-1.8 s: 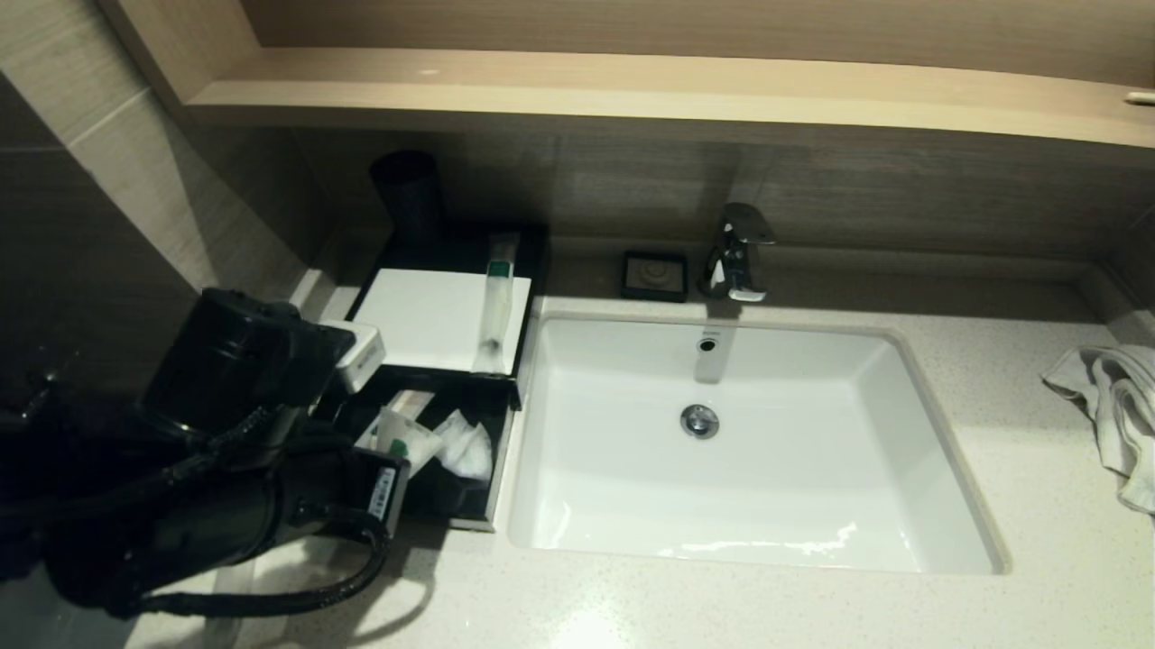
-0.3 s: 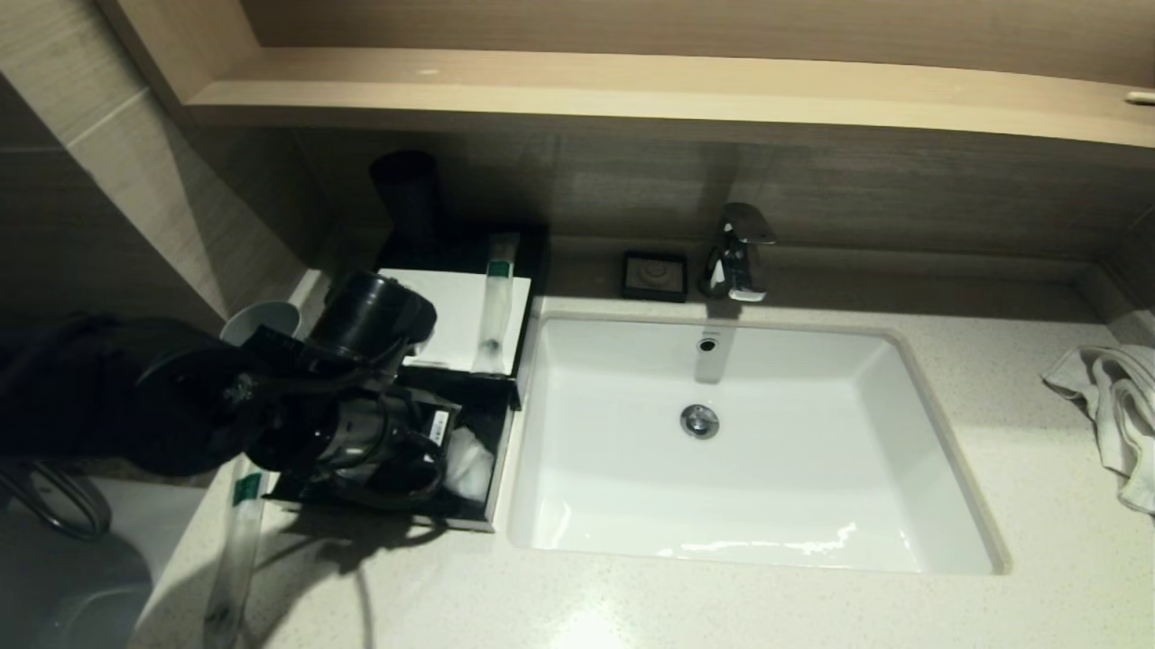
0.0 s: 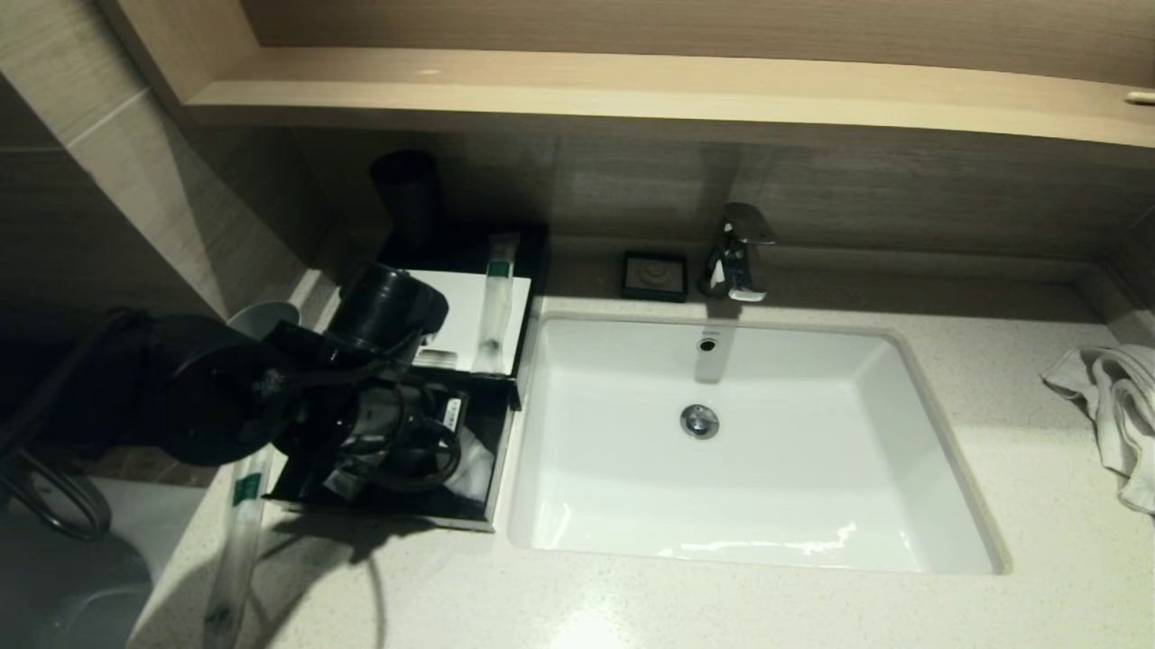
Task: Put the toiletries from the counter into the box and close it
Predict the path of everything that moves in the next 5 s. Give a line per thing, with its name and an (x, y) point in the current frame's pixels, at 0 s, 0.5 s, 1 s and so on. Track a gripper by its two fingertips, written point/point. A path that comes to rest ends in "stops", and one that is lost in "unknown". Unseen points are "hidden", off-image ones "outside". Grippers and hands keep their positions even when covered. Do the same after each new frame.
robot's left gripper: (430, 414)/(432, 414) (442, 399)/(444, 400) (447, 386)/(450, 386) (438, 385)/(457, 388) (409, 382)/(474, 391) (393, 381)/(476, 392) (396, 359)/(457, 365) (429, 327)/(431, 328) (462, 313)/(464, 313) (489, 324)/(492, 324) (487, 328)/(489, 328)

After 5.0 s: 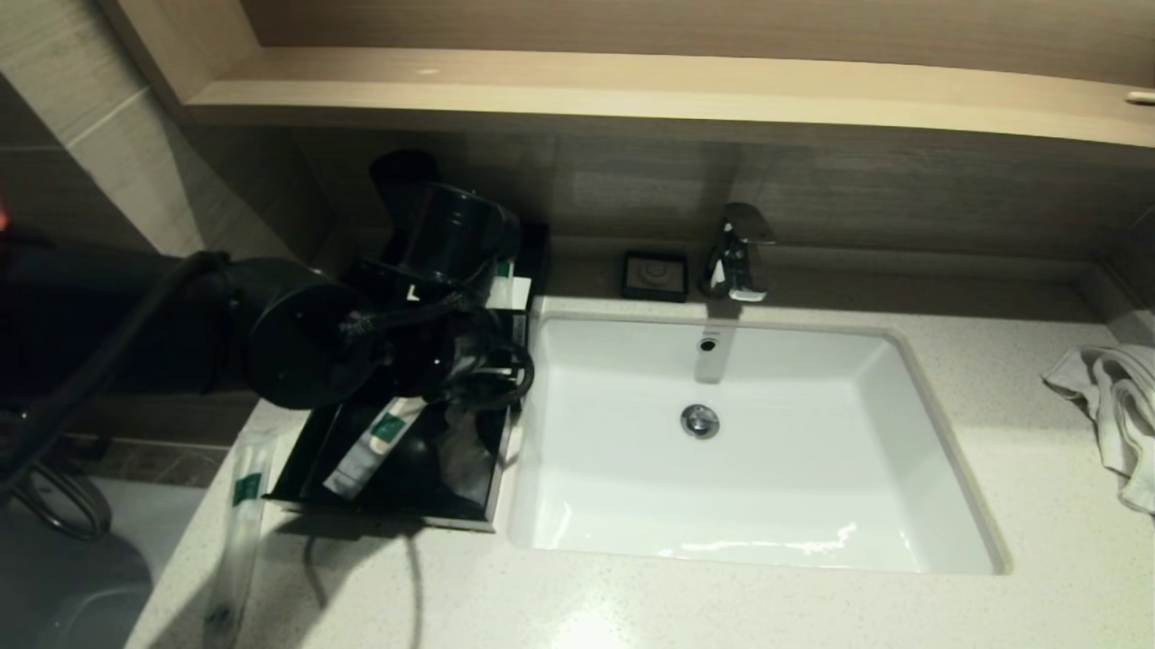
long wrapped toothbrush packet: (496, 303) (496, 303) hidden hidden hidden hidden hidden hidden hidden hidden (453, 290)
robot's left gripper: (487, 328)/(489, 328) (471, 327)/(517, 328) (455, 334)/(532, 336) (448, 334)/(536, 337) (446, 337)/(538, 340) (447, 340)/(540, 343) (447, 342)/(540, 345) (467, 344)/(519, 346) (491, 344)/(493, 344) (482, 334)/(484, 335) (455, 332)/(457, 332)

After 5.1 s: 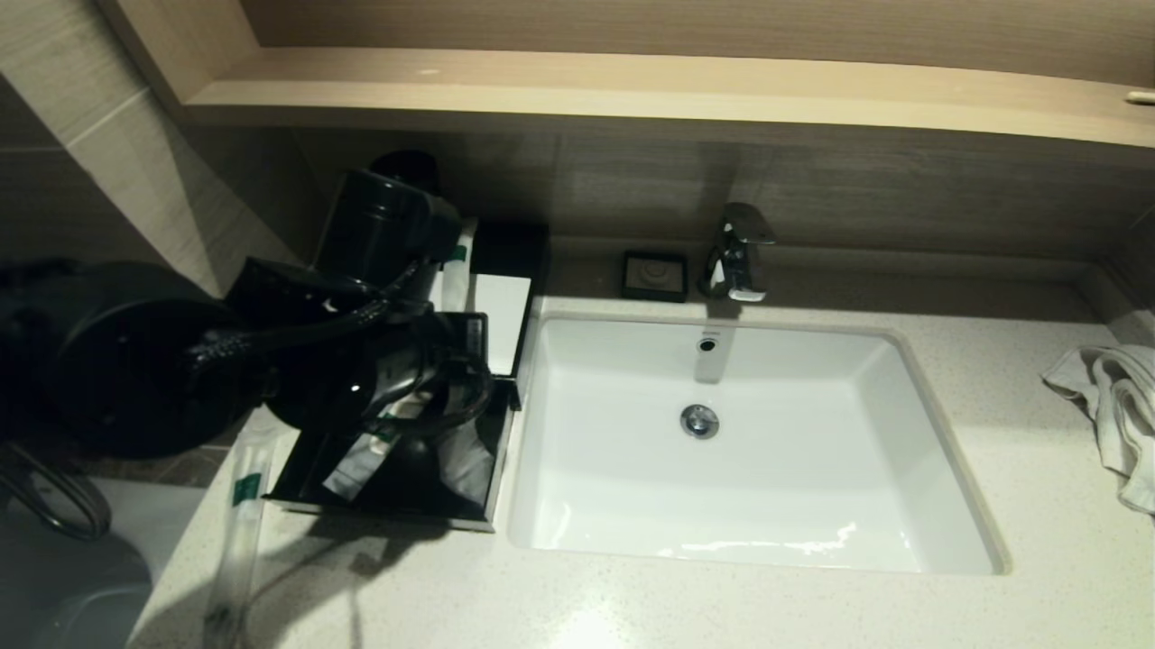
long wrapped toothbrush packet: (453, 290) (427, 308) (381, 366) (337, 425) (323, 449) (328, 452) (347, 448) (368, 440) (377, 434) stops
robot's left gripper: (445, 332)/(447, 332) (400, 356)/(403, 356) (332, 420)/(335, 421) (270, 486)/(273, 487) (250, 511)/(253, 512) (266, 508)/(269, 509) (315, 476)/(318, 477) (350, 462)/(353, 463) (365, 451)/(367, 452) (377, 434)/(379, 434) (377, 433)/(380, 433)

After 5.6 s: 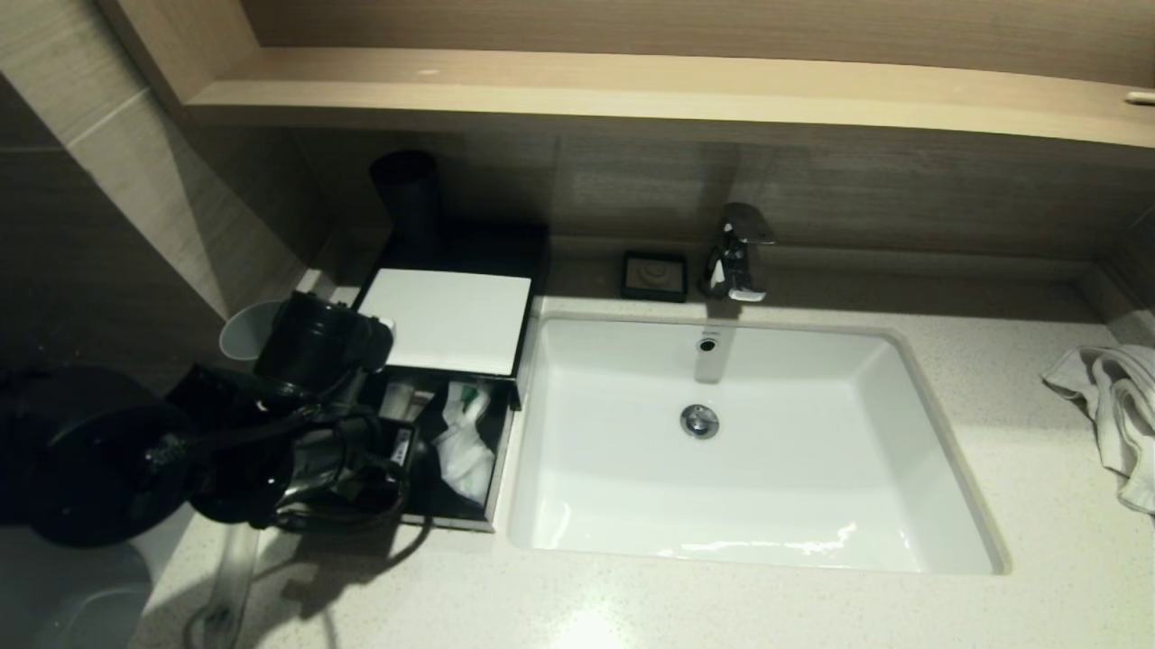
robot's left gripper: (357, 428)/(397, 436) (337, 414)/(417, 430) (315, 400)/(404, 415) (302, 385)/(305, 385) (214, 410)/(217, 410) (183, 517)/(186, 516) (169, 595)/(173, 594) (184, 626)/(187, 625) (191, 639)/(195, 638) (160, 643)/(230, 624) outside/(264, 618)

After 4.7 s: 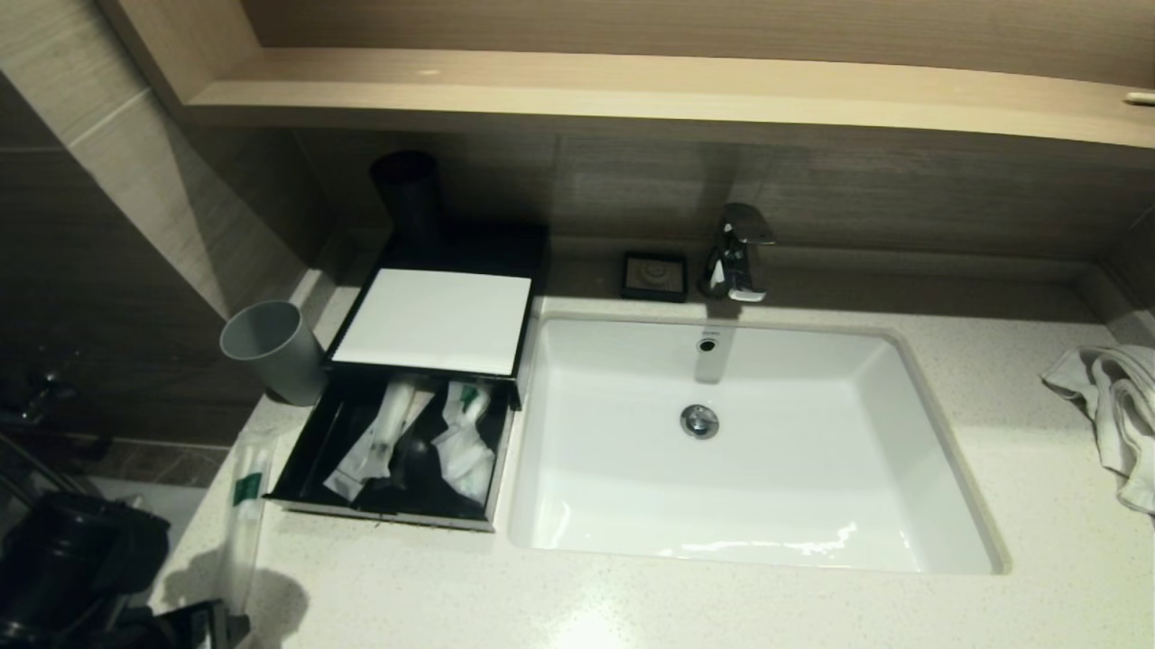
long wrapped toothbrush packet: (238, 539) (238, 539) (238, 539) (238, 539) (238, 539) (238, 539) (241, 538) (243, 536) (237, 527) (214, 495) (185, 456)
robot's left gripper: (152, 647)/(241, 621) outside/(275, 612) (170, 647)/(293, 605) (172, 647)/(298, 602) outside/(296, 601) outside/(295, 602) (199, 640)/(268, 613) (232, 627)/(235, 626) (227, 614)/(230, 613) (199, 589)/(202, 588) (170, 562)/(173, 560)

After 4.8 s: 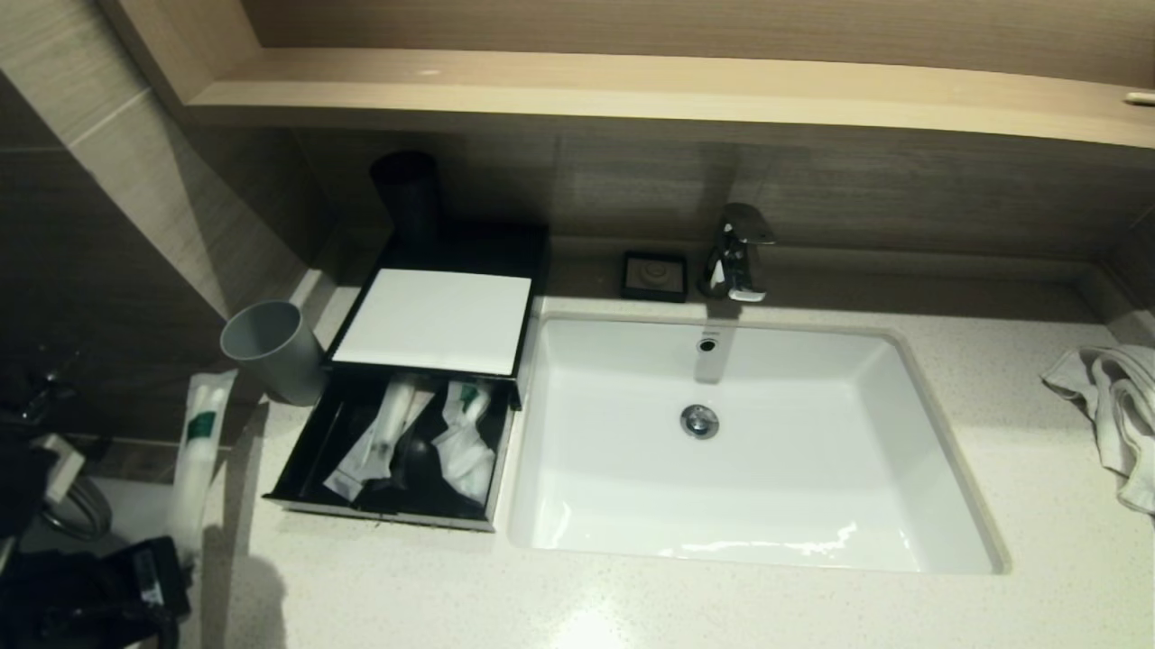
long wrapped toothbrush packet: (193, 474) (175, 427) (208, 373) (256, 393) (292, 420) (310, 437) (328, 454) (345, 470) (357, 466) (375, 462) (390, 458)
robot's left gripper: (177, 576)/(180, 575) (165, 535)/(168, 534) (190, 482)/(193, 481) (236, 493)/(239, 493) (256, 523)/(259, 523) (270, 540)/(273, 540) (287, 561)/(290, 561) (303, 562)/(306, 562) (318, 558)/(321, 559) (344, 542)/(346, 543) (369, 524)/(371, 524)

